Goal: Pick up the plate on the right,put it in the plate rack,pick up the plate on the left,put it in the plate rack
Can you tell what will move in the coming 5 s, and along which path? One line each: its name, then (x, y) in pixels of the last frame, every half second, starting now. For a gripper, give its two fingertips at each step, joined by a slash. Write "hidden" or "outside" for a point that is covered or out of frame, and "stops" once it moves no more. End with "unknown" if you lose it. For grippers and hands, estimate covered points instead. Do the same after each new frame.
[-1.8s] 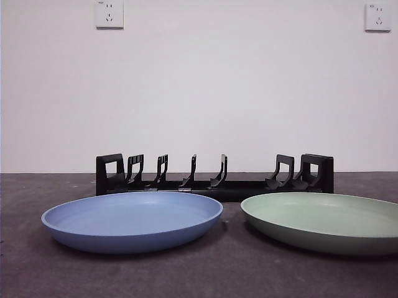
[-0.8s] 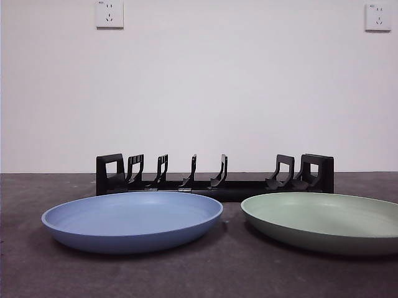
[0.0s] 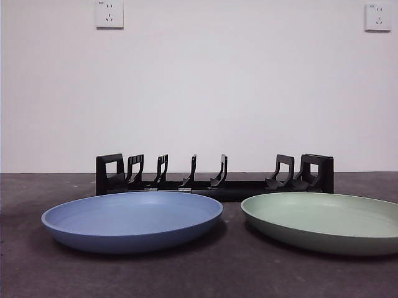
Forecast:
green plate: (333, 223) (333, 223) (333, 223) (333, 223) (333, 223) (333, 223) (331, 224) (328, 185) (313, 105) (282, 45) (264, 26)
left gripper: outside outside outside outside outside outside outside outside outside (183, 30)/(202, 0) (181, 58)/(205, 5)
right gripper: outside outside outside outside (370, 192)/(373, 191) (388, 221)/(391, 221) (390, 223)/(395, 224) (388, 174)/(393, 177) (375, 92)/(381, 96) (350, 42)/(356, 46) (328, 31)/(332, 37)

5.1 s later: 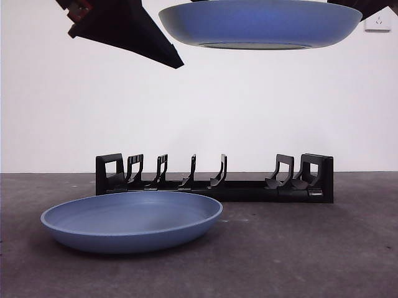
green plate: (261, 24) (262, 22) (261, 23) (237, 28) (188, 32) (168, 74) (156, 118) (150, 135) (153, 141) stops
left gripper: (181, 66)/(205, 6) (194, 49)/(205, 17) (203, 41)/(204, 32) (197, 42)/(198, 33) (190, 17)/(189, 11) (175, 56)/(170, 51) (166, 99)/(160, 95) (162, 119)/(157, 116) (152, 108)/(168, 103) outside outside
right gripper: (323, 30)/(327, 36) (322, 36)/(326, 42) (319, 37)/(324, 44) (306, 1)/(320, 37) outside outside (354, 0)/(376, 14) (353, 0)/(375, 14) (353, 0)/(374, 14) (311, 7)/(348, 36) (233, 107)/(280, 133)

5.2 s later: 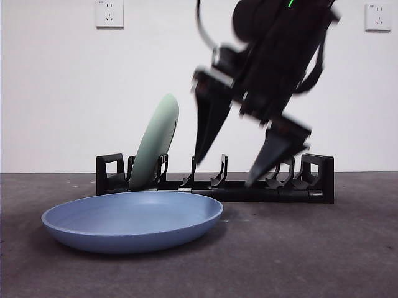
blue plate: (132, 222) (132, 222) (120, 224) (149, 204) (269, 69) (243, 4) (179, 13) (163, 12) (162, 14) (152, 16) (183, 14)
left gripper: outside outside outside outside outside outside outside (70, 2)/(78, 0) (97, 6)/(101, 0) (102, 3)/(105, 0) outside
right gripper: (197, 164)/(248, 185) (194, 205)/(233, 215) (204, 211)/(210, 210) (230, 178)/(236, 177) (334, 65)/(340, 66) outside (248, 29)/(252, 36) (237, 30)/(241, 37) (236, 29)/(240, 37) (226, 5)/(240, 33) outside

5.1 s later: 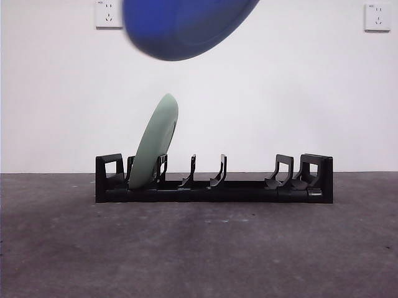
blue plate: (192, 14) (219, 31) (223, 66) (220, 108) (213, 142) (217, 144) stops
left gripper: outside outside (239, 40)/(234, 37) (236, 89)/(231, 86) (231, 126)/(227, 123) (218, 137)/(234, 135) (205, 68)/(225, 61) (198, 24)/(218, 14) outside outside outside

